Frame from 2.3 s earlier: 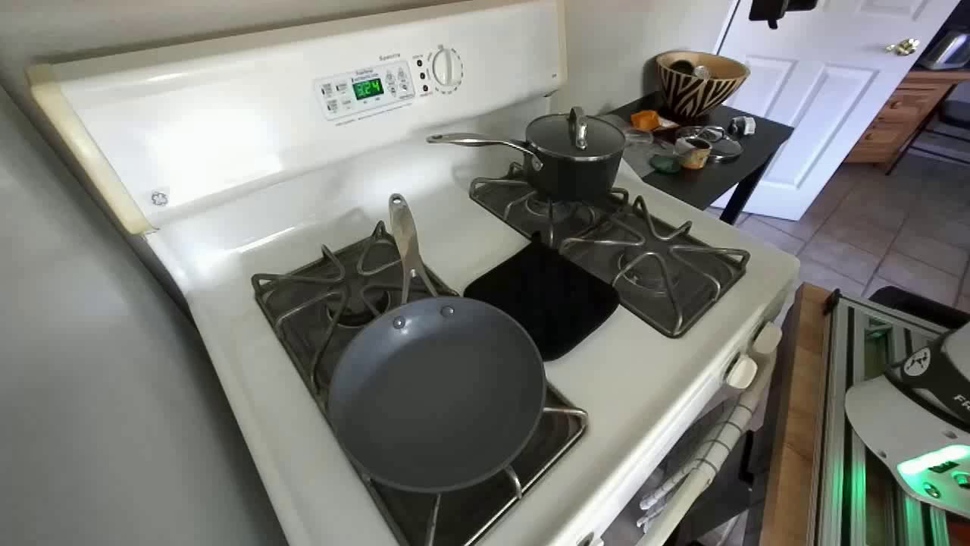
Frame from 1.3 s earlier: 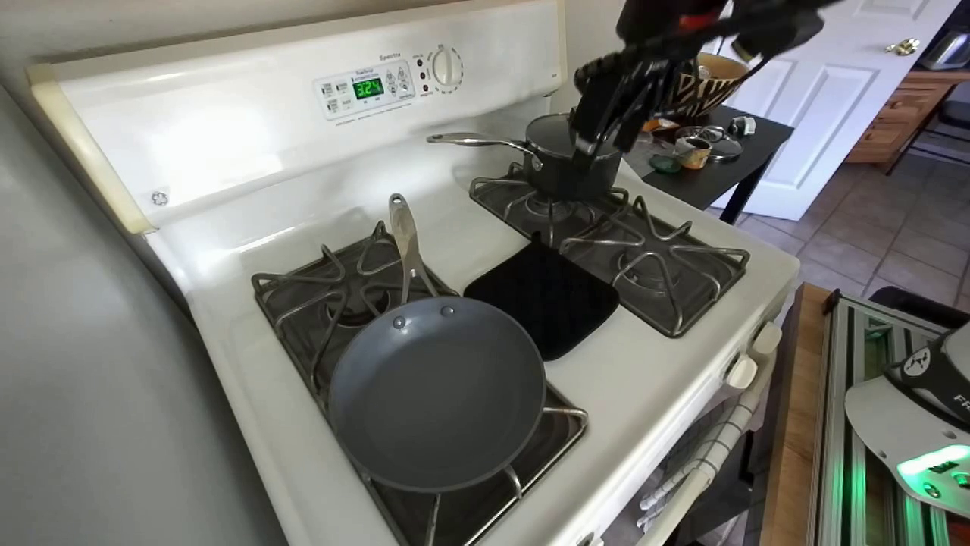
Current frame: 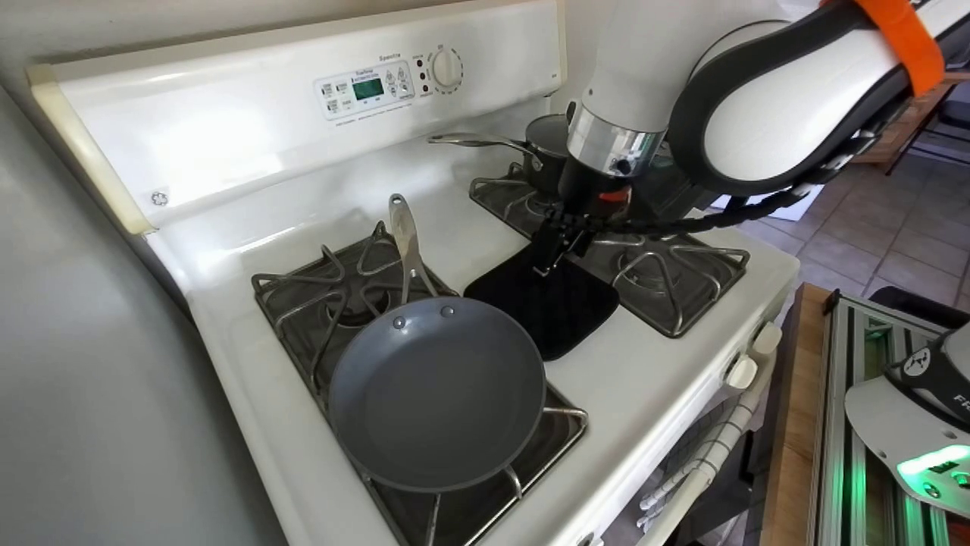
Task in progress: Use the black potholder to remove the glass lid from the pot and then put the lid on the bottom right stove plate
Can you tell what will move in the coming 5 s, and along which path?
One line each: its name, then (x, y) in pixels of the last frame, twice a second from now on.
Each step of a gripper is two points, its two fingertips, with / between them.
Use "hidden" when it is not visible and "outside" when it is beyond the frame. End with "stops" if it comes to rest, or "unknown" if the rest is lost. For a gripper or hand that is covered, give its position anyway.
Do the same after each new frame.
black potholder: (543, 297) (543, 297) (538, 293) (537, 289) (537, 287) (535, 287) (533, 285) (531, 284) (534, 277) (541, 231) (558, 131)
gripper: (575, 255)/(541, 284) (563, 274)/(530, 304) (547, 284)/(524, 306) (525, 297)/(522, 300) (531, 285)/(511, 304) (542, 263)/(509, 296) (545, 264)/(515, 298) (532, 272)/(516, 291) (528, 275)/(523, 281) (541, 242)/(535, 247) (559, 127)/(551, 129)

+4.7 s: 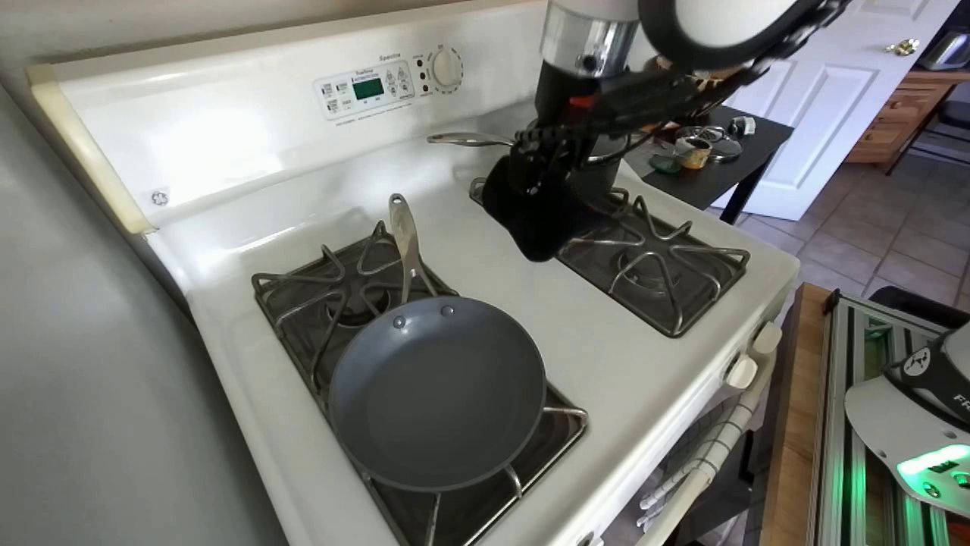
black potholder: (544, 203) (570, 74) (590, 47) (583, 58) (572, 85) (567, 98) (567, 105) (569, 111) (571, 116) stops
gripper: (545, 198)/(538, 202) (582, 72)/(573, 72) (600, 52)/(591, 52) (594, 62)/(585, 61) (580, 85)/(572, 85) (572, 95)/(564, 95) (571, 104)/(562, 104) (575, 106)/(568, 106) (586, 105)/(567, 107) (601, 100)/(555, 103) (588, 116)/(570, 118)

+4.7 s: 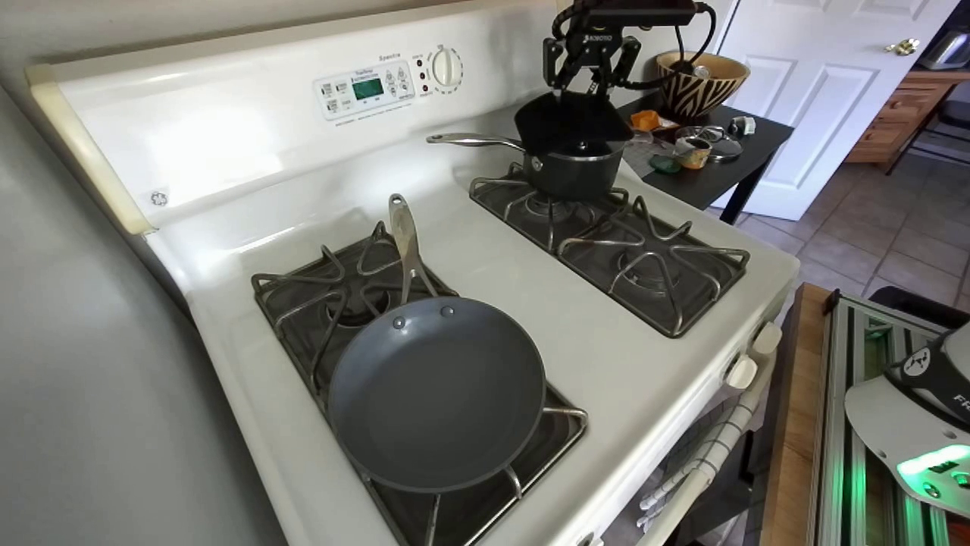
gripper: (595, 108)/(561, 111) (584, 118)/(573, 119) (587, 120)/(570, 122) (583, 121)/(573, 122) (583, 121)/(573, 122) (583, 121)/(573, 123) (582, 122)/(573, 123) (582, 120)/(573, 121) (586, 110)/(577, 111) (590, 105)/(581, 106) (597, 105)/(587, 106)

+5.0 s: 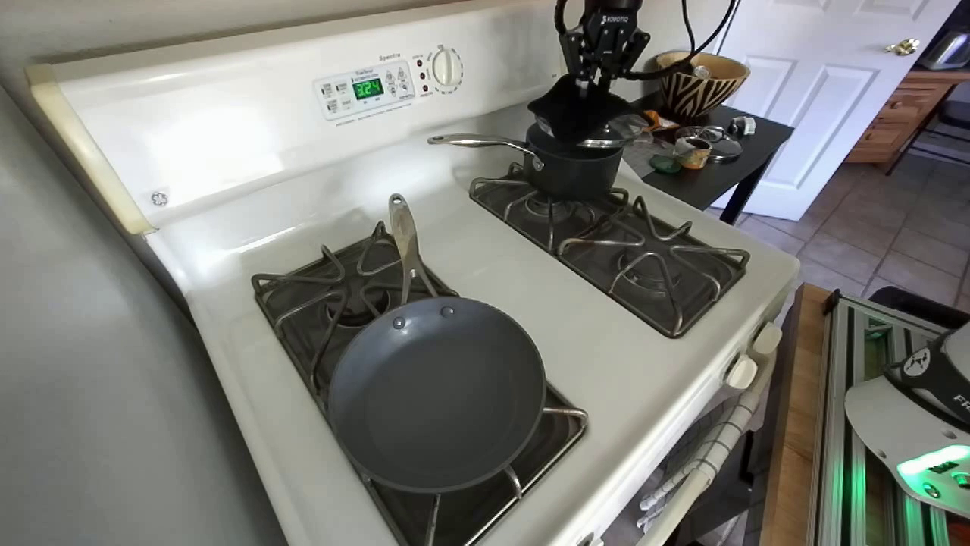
black potholder: (580, 109) (612, 125) (650, 153) (681, 186) (678, 205) (673, 216) (668, 226) (663, 234) stops
glass lid: (588, 120) (621, 135) (655, 165) (682, 198) (678, 217) (673, 228) (668, 238) (663, 246) stops
gripper: (597, 105)/(587, 106) (624, 119)/(614, 120) (658, 144)/(649, 146) (686, 174)/(677, 178) (683, 193)/(675, 196) (681, 206)/(672, 209) (672, 212)/(664, 216) (667, 224)/(658, 227) (667, 219)/(651, 226) (671, 181)/(629, 196) (683, 123)/(636, 136)

